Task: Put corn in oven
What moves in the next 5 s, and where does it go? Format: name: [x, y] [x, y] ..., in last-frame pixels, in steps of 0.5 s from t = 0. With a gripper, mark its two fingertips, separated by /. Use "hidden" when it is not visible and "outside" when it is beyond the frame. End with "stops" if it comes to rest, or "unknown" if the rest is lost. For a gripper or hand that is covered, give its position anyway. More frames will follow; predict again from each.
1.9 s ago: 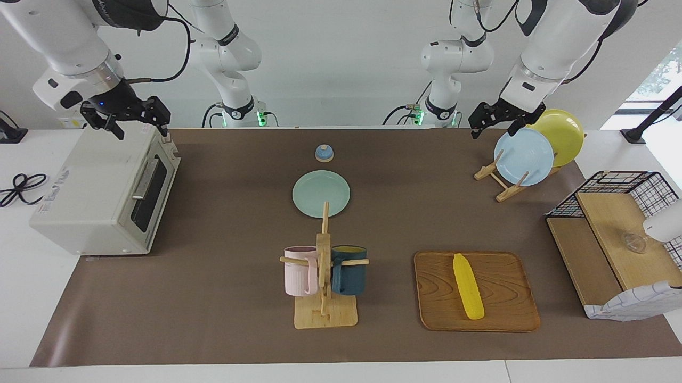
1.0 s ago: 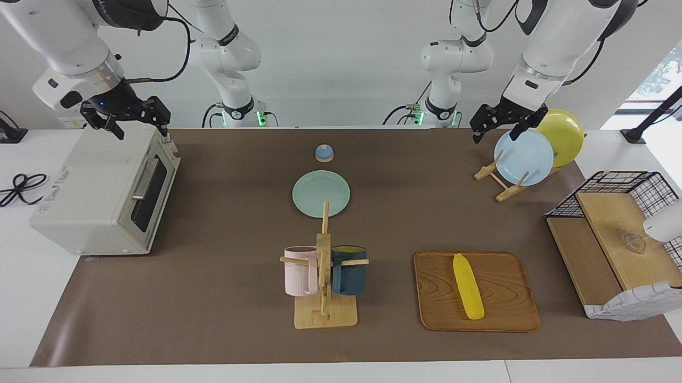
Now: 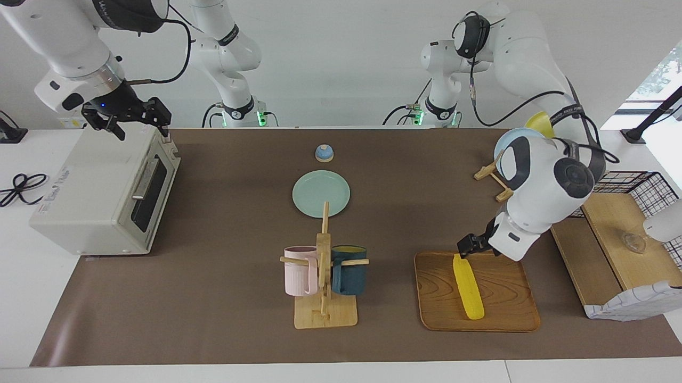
yellow corn cob: [468, 286] [468, 286] [468, 286] [468, 283] [457, 264] [408, 216] [357, 192] [330, 188] [321, 188] stops
robot's left gripper: [467, 254]/[497, 250] [461, 287]/[491, 284] [458, 290]/[489, 289] [460, 292]/[478, 292] [464, 271]/[482, 270] [402, 209]/[420, 207] [342, 191]/[358, 191] [310, 184]/[325, 184] [310, 191]/[325, 191] [305, 190]/[332, 190] [334, 192]/[362, 191]
robot's right gripper: [123, 136]/[164, 134] [124, 136]/[164, 134] [124, 136]/[164, 134] [124, 136]/[164, 134] [124, 136]/[164, 134] [124, 137]/[164, 134] [124, 136]/[164, 134] [135, 151]/[155, 149] [149, 168]/[149, 168] stops

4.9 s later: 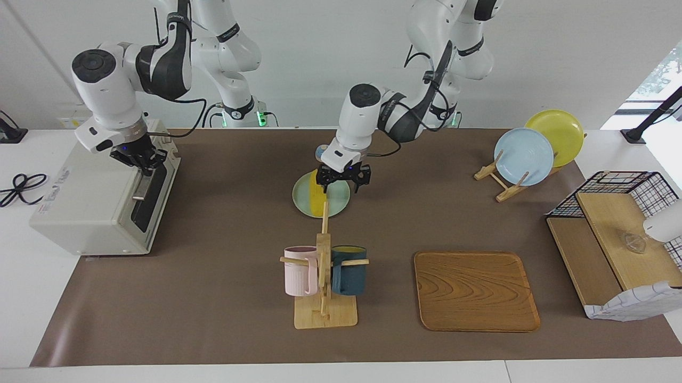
yellow corn cob: [318, 193] [318, 193] [318, 193] [318, 193] [318, 193] [318, 193] [318, 193] [318, 193] [318, 193] [313, 193] [277, 196]
light green plate: [321, 194] [321, 194] [321, 194] [321, 194] [321, 194] [321, 194] [321, 194] [321, 194] [321, 194] [317, 194] [282, 198]
toaster oven door with glass window: [155, 191] [165, 194] [181, 205] [184, 209] stops
robot's left gripper: [325, 192]/[353, 192] [400, 193]/[432, 191] [461, 180]/[493, 177] [483, 164]/[515, 160] [477, 145]/[510, 142] [474, 135]/[509, 132] stops
robot's right gripper: [147, 173]/[148, 173] [178, 180]/[179, 180] [211, 204]/[211, 204] [217, 211]/[217, 211] [246, 212]/[246, 212] [298, 196]/[309, 196] [349, 203]/[363, 205] [344, 203]/[358, 206] [345, 202]/[352, 204] [345, 200]/[346, 200] [307, 200]/[308, 200]

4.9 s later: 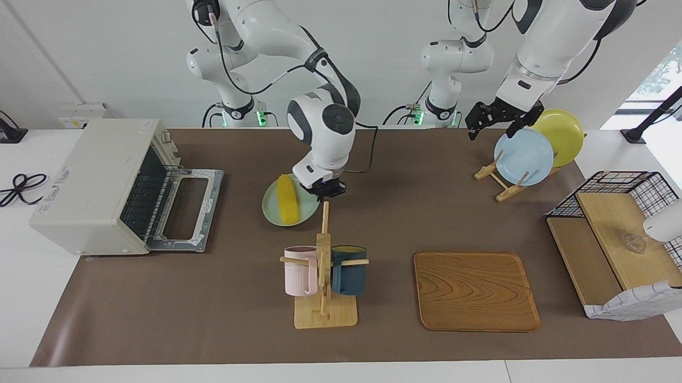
yellow corn cob: [287, 199] [215, 180] [161, 185] [152, 189] stops
light green plate: [291, 200] [223, 183] [170, 188] [159, 191] [151, 192] stops
robot's right gripper: [318, 200]/[319, 200] [256, 181]/[257, 182] [201, 185]/[202, 185] [181, 192]/[182, 192] [180, 190]/[181, 190] [176, 190]/[186, 190] [193, 192]/[199, 192] [229, 208]/[229, 208] [226, 209]/[226, 209] [219, 208]/[219, 208] [214, 205]/[215, 205]

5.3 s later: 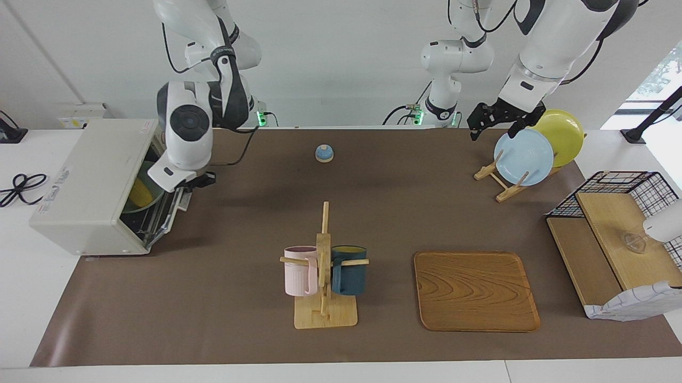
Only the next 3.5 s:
toaster oven door with glass window: [168, 197] [155, 192] stops
robot's right gripper: [188, 190]/[189, 190] [146, 176]/[150, 176] [138, 155]/[143, 155] [145, 139]/[152, 139] [139, 135]/[173, 136] [142, 132]/[181, 132] [136, 129]/[175, 130] [133, 129]/[173, 131]

